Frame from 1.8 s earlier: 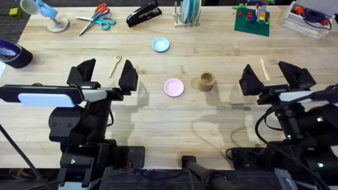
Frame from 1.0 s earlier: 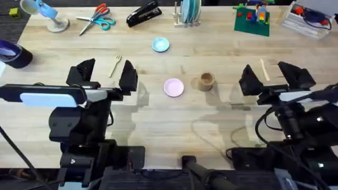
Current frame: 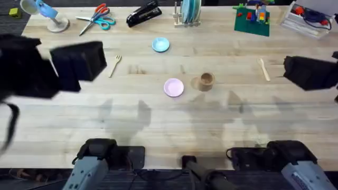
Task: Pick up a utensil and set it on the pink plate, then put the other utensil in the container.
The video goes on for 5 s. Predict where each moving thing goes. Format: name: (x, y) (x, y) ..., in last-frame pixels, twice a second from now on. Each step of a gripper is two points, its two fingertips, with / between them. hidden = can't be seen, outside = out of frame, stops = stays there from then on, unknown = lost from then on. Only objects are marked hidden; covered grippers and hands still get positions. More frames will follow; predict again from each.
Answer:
wooden fork: (115, 66) (115, 66) (115, 66) (115, 66) (115, 66) (115, 66) (115, 66) (117, 67) (122, 65) (138, 63) (159, 64)
robot's left gripper: (39, 39)/(91, 43) (72, 37)/(110, 43) (84, 42)/(116, 50) (90, 49)/(116, 55) (105, 58)/(126, 63) (107, 62)/(127, 66) (108, 62)/(127, 66) (118, 64)/(118, 64) (119, 65)/(119, 65) (138, 58)/(138, 58) (164, 62)/(164, 62)
robot's right gripper: (290, 56)/(335, 53) (284, 48)/(326, 45) (282, 49)/(323, 46) stops

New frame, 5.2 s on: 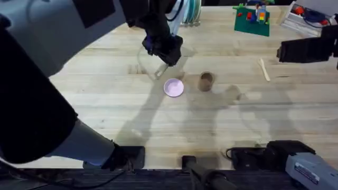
wooden fork: (167, 65) (171, 72) (173, 82) (174, 85) (175, 86) stops
robot's left gripper: (169, 62)/(170, 62) (174, 67)/(174, 67) (174, 81)/(174, 81) (180, 82)/(180, 82) (178, 86)/(178, 86) (175, 84)/(179, 85) (173, 82)/(181, 87) (166, 63)/(190, 76) (138, 48)/(168, 64) (129, 54)/(160, 73) (130, 54)/(159, 77)
robot's right gripper: (282, 51)/(322, 48) (282, 51)/(322, 48) (282, 51)/(322, 48) (282, 51)/(322, 48) (282, 51)/(322, 48) (282, 51)/(322, 48) (282, 51)/(322, 48) (282, 51)/(322, 48) (282, 51)/(322, 48) (282, 51)/(322, 48) (282, 58)/(322, 54)

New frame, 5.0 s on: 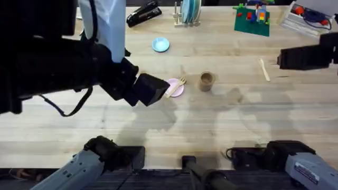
wooden spoon: (264, 69) (264, 69) (264, 69) (264, 69) (264, 69) (264, 69) (264, 69) (263, 70) (262, 70) (265, 67) (279, 52)
robot's right gripper: (282, 58)/(322, 54) (288, 63)/(327, 57) (278, 55)/(310, 52) (256, 65)/(279, 63) (251, 67)/(272, 65) (251, 67)/(272, 65) (251, 65)/(271, 63) (257, 65)/(265, 64) (261, 63)/(262, 63) (262, 66)/(262, 66) (282, 44)/(282, 44)

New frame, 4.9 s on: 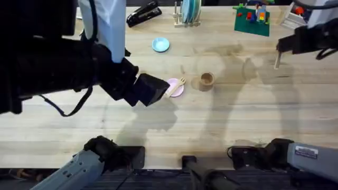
wooden spoon: (279, 54) (275, 43) (275, 31) (259, 27) (239, 31) (220, 45) (208, 61) (206, 69) (204, 75) (203, 78) (202, 79)
robot's right gripper: (280, 48)/(280, 48) (275, 35)/(275, 35) (282, 21)/(282, 21) (270, 18)/(270, 18) (240, 28)/(240, 28) (221, 37)/(221, 37) (209, 56)/(209, 56) (207, 66)/(207, 65) (205, 71)/(205, 71) (205, 74)/(205, 67) (208, 71)/(205, 50)

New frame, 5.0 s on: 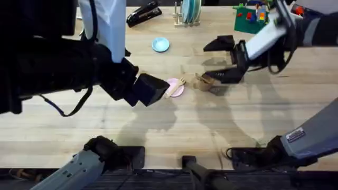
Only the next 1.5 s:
robot's right gripper: (208, 71)/(205, 50) (219, 51)/(212, 45) (228, 52)/(228, 48) (237, 57)/(243, 52)

